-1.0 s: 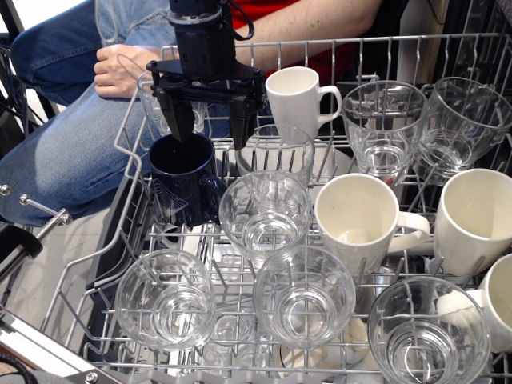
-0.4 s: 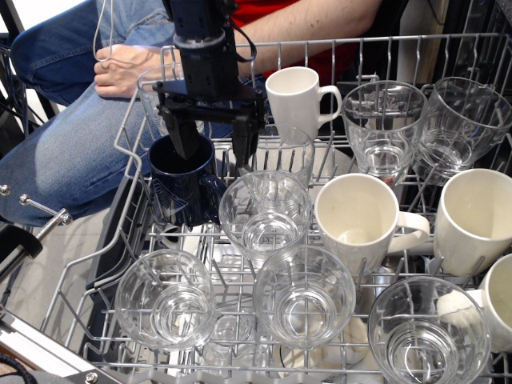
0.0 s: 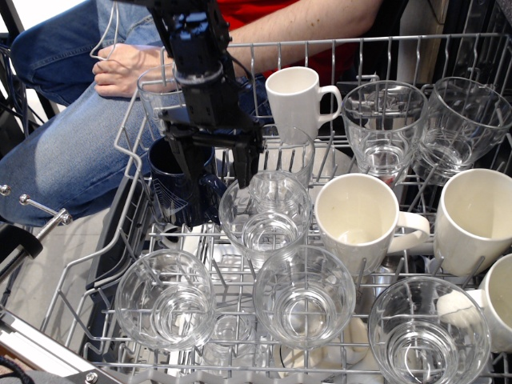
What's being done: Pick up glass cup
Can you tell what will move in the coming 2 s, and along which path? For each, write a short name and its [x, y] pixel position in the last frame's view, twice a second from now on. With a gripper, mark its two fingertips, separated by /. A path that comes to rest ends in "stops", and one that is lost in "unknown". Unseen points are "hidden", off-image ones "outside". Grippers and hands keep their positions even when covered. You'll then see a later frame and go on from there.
black robot gripper: [194, 180]/[244, 187] [206, 201]/[254, 209] [217, 223]/[250, 223] [218, 221]/[237, 220] [215, 216]/[227, 217]

